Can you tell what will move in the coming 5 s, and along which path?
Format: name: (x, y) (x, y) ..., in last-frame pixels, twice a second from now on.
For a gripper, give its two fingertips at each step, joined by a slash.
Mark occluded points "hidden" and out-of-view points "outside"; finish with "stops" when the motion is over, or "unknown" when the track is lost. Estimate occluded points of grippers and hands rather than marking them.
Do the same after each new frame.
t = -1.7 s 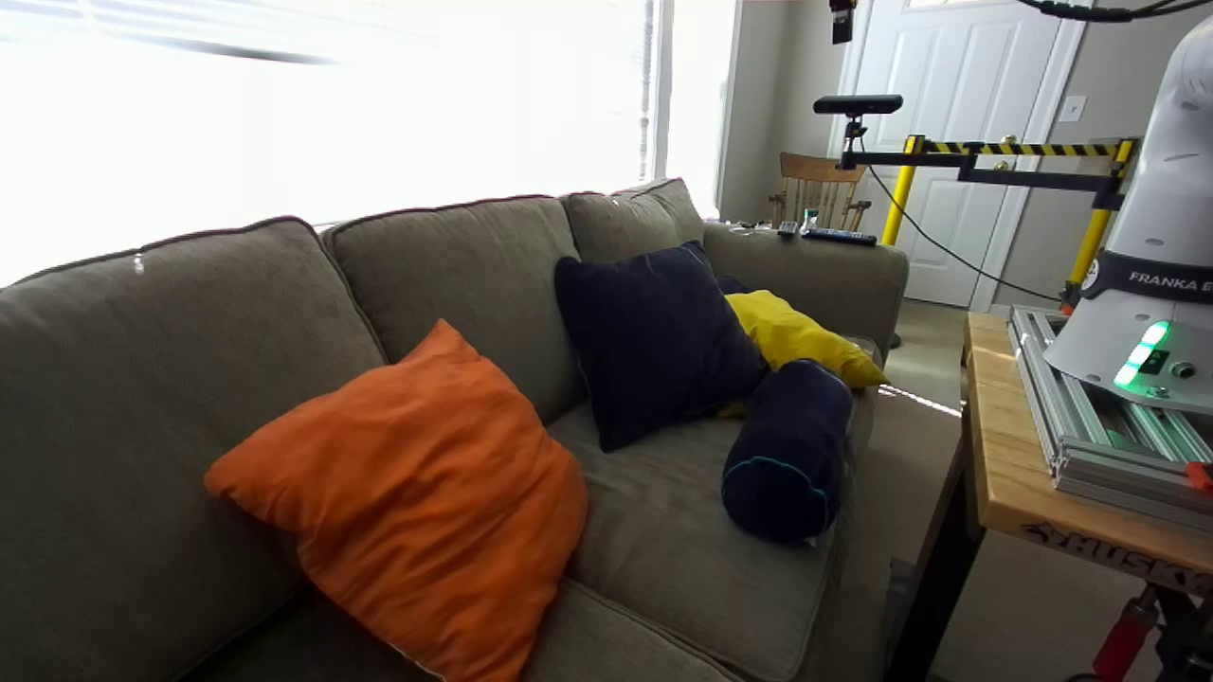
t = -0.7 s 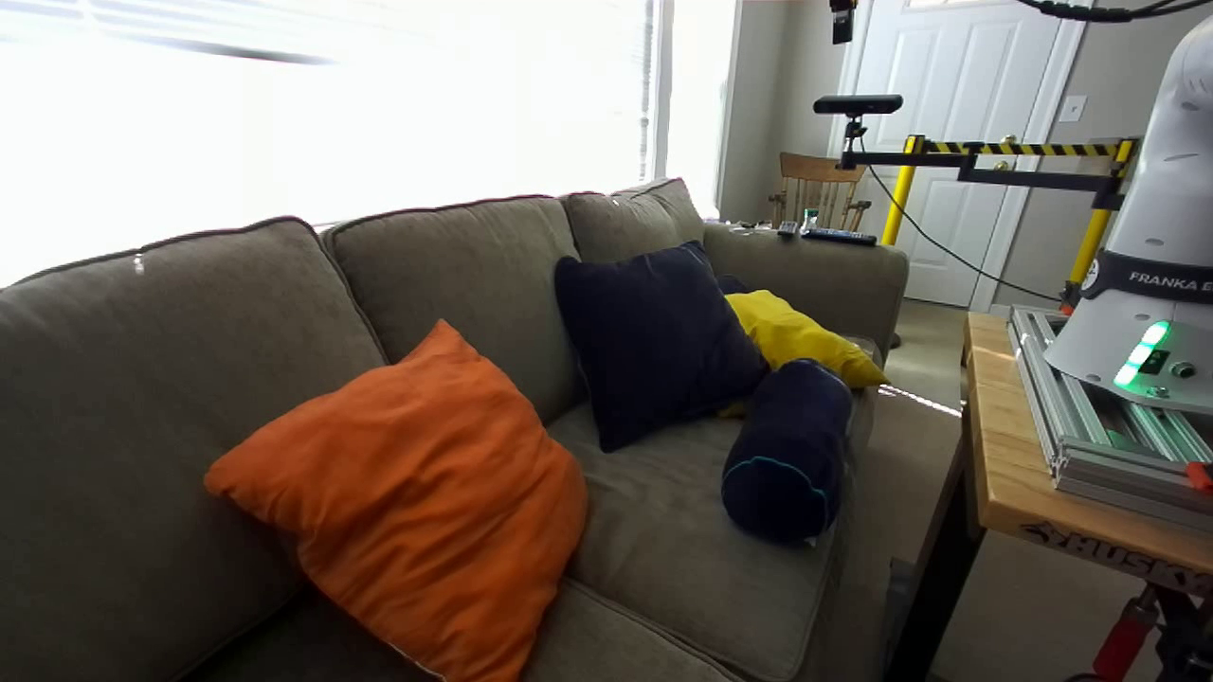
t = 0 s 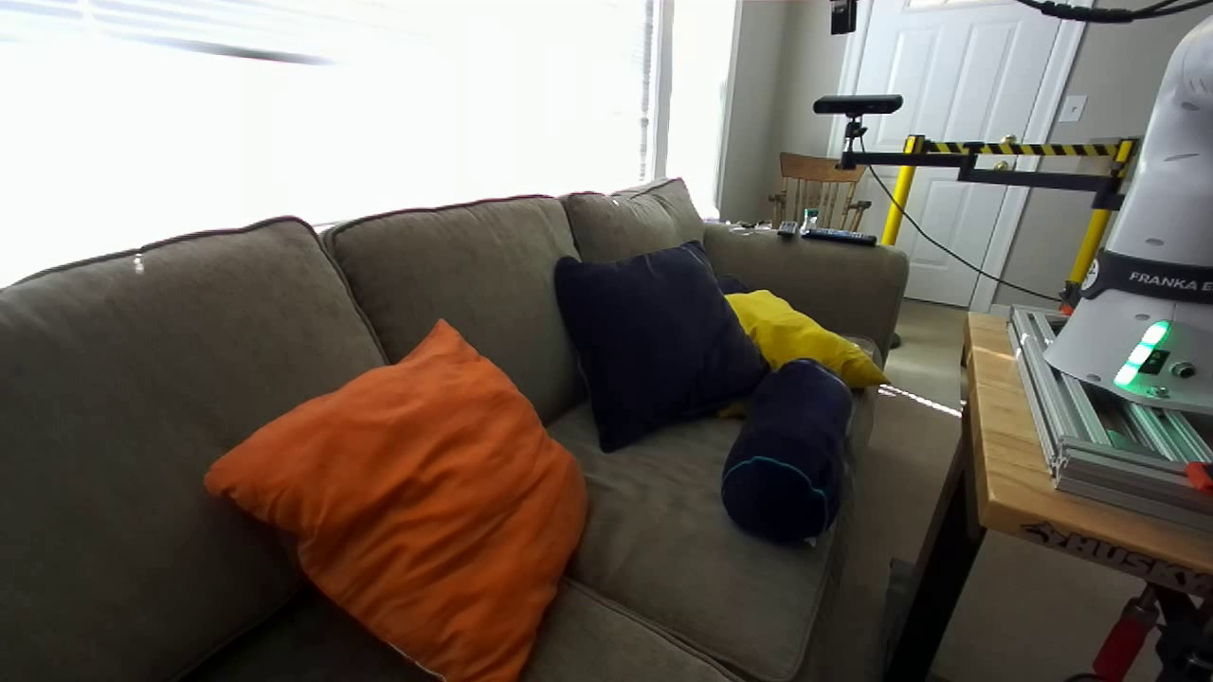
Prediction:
gripper: (847, 31)/(839, 33) (848, 45)/(838, 48) (817, 103)/(799, 109) (780, 132)/(764, 141) (779, 133)/(763, 142) (779, 133)/(763, 142) (779, 133)/(763, 142) (780, 134)/(764, 143) (778, 148)/(759, 158) (733, 163)/(719, 166) (723, 188)/(716, 189)

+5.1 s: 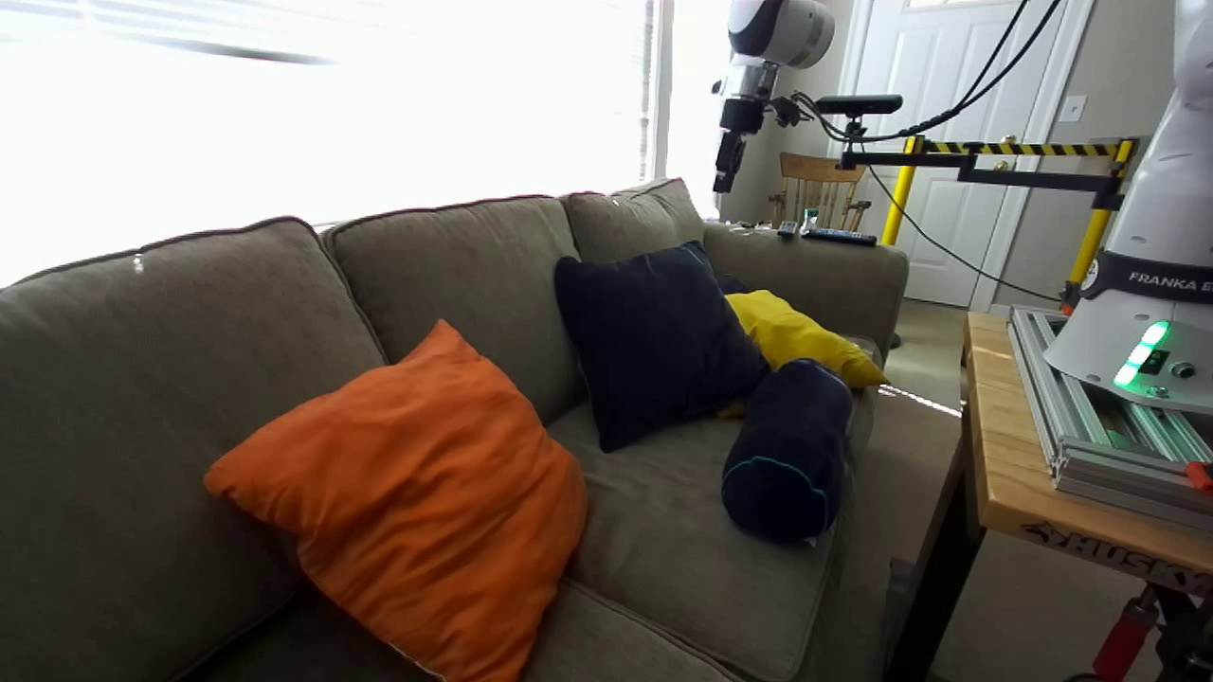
gripper: (727, 192)/(720, 193) (737, 203)/(731, 207) (740, 214)/(734, 219) (735, 240)/(727, 251) (730, 248)/(720, 261) (732, 252)/(721, 267) (732, 252)/(721, 266) (727, 258)/(720, 267) (729, 254)/(719, 266) (722, 240)/(711, 258) (717, 260)/(706, 277)

